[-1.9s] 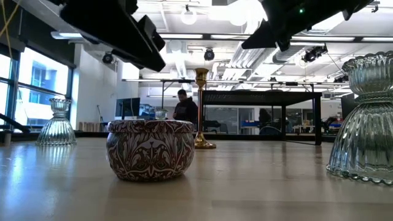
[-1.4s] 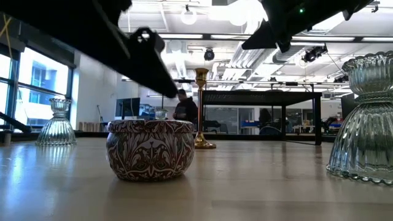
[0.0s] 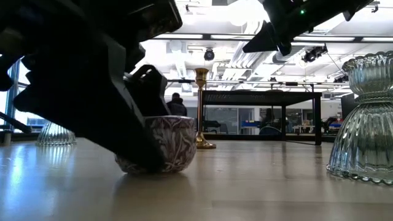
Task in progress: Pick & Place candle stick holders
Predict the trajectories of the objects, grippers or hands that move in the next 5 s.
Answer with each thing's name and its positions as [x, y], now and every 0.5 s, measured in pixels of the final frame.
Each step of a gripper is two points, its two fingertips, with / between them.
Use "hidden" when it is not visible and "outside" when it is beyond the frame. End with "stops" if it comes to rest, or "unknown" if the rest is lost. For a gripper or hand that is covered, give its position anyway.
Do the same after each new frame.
patterned ceramic candle holder bowl: [155, 145] [157, 89] [176, 5] [188, 33] [200, 62] [211, 86] [213, 90] [215, 93] stops
robot's left gripper: [174, 149]/[153, 162] [178, 98]/[158, 91] [184, 20]/outside [201, 50]/[209, 42] [207, 81]/[216, 78] [210, 93]/[220, 91] [211, 97]/[221, 95] [211, 97]/[222, 95] [210, 86]/[220, 85] [203, 93]/[205, 93] [203, 97]/[204, 97]
robot's right gripper: [243, 51]/[243, 51] [244, 54]/[244, 54] [244, 54]/[244, 54] [244, 54]/[244, 54] [245, 56]/[245, 56] stops

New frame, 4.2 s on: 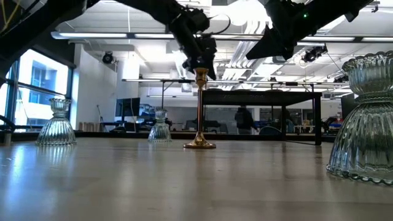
ribbed glass candlestick holder: [373, 119] [373, 119] [373, 119] [373, 119] [373, 119] [373, 119] [373, 119] [373, 119] [373, 119] [354, 109] [307, 85]
robot's left gripper: [206, 81]/[213, 80] [203, 96]/[203, 97] [202, 94]/[202, 94] [191, 79]/[191, 79] [158, 54]/[158, 54] [130, 44]/[130, 44] [126, 55]/[126, 55] [126, 55]/[126, 55] stops
robot's right gripper: [246, 58]/[246, 58] [247, 58]/[247, 58] [247, 58]/[247, 58] [250, 50]/[250, 50] [242, 25]/[242, 25] [236, 47]/[236, 47] [275, 27]/[275, 27] [358, 11]/[335, 36] outside/[351, 75] [382, 93]/[351, 99] [319, 21]/[305, 42]

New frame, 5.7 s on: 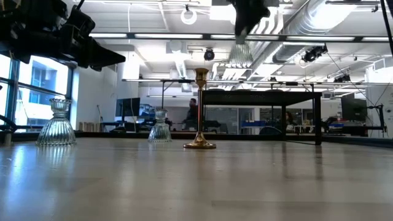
ribbed glass candlestick holder: [241, 52] [243, 64] [245, 76] [246, 83] stops
robot's left gripper: [125, 58]/[125, 58] [125, 58]/[125, 58] [125, 58]/[125, 58] [125, 58]/[125, 58] [125, 58]/[125, 58] [125, 58]/[125, 58] [125, 61]/[125, 61] [124, 65]/[124, 65] [103, 53]/[103, 53] [78, 69]/[76, 67] [73, 77]/[71, 73]
robot's right gripper: [238, 37]/[243, 39] [241, 72]/[246, 73] [242, 76]/[247, 77] [242, 76]/[247, 77] [243, 77]/[249, 77] [242, 70]/[249, 70] [242, 37]/[247, 38] [229, 16]/[230, 17] stops

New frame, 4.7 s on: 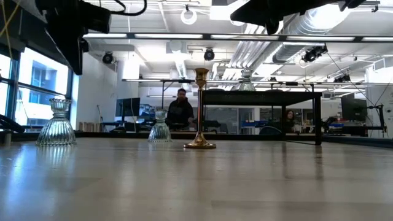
ribbed glass candlestick holder: [57, 123] [57, 123] [57, 123] [58, 120] [80, 112] [163, 119] [188, 122] stops
robot's left gripper: [80, 73]/[78, 69] [68, 88]/[69, 85] [59, 104]/[59, 103] [63, 107]/[63, 107] [77, 89]/[75, 85] [157, 99]/[151, 93] [193, 105]/[190, 103] [187, 94]/[176, 87] [132, 67]/[123, 63] [139, 67]/[139, 67] [141, 70]/[141, 70]
robot's right gripper: [230, 16]/[230, 16] [230, 19]/[230, 19] [230, 19]/[230, 19] [230, 19]/[230, 19] [230, 19]/[230, 19] [230, 20]/[230, 20] [231, 23]/[231, 23] [231, 24]/[231, 24] [245, 48]/[245, 48] [260, 81]/[262, 88] [234, 78]/[241, 94]

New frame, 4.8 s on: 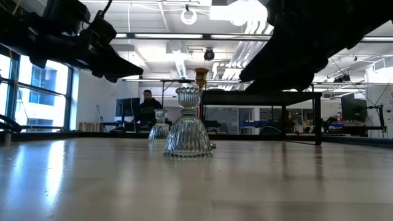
ribbed glass candlestick holder: [188, 123] [188, 123] [187, 123] [193, 110] [250, 53] [287, 37] [283, 63] [279, 79] [278, 83] stops
robot's right gripper: [241, 79]/[246, 92] [205, 87]/[216, 101] [170, 90]/[180, 104] [165, 100]/[170, 106] [221, 14]/[221, 26] [277, 23]/[278, 28] [270, 62]/[275, 64] [266, 74]/[271, 75] [267, 80]/[273, 80] [266, 80]/[272, 81] [266, 80]/[275, 81]

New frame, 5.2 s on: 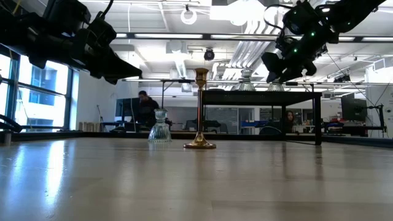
robot's left gripper: [141, 73]/[141, 73] [141, 73]/[141, 73] [141, 73]/[141, 73] [141, 73]/[141, 73] [141, 73]/[141, 73] [140, 77]/[140, 77] [138, 95]/[138, 95] [149, 113]/[156, 110] [155, 119]/[167, 118] [165, 121]/[176, 119] [167, 120]/[174, 119]
robot's right gripper: [267, 82]/[276, 82] [269, 84]/[279, 85] [275, 78]/[285, 79] [273, 75]/[282, 77] [272, 75]/[281, 77] [277, 69]/[287, 72] [283, 55]/[283, 55] [279, 45]/[279, 45] [279, 44]/[279, 44] stops

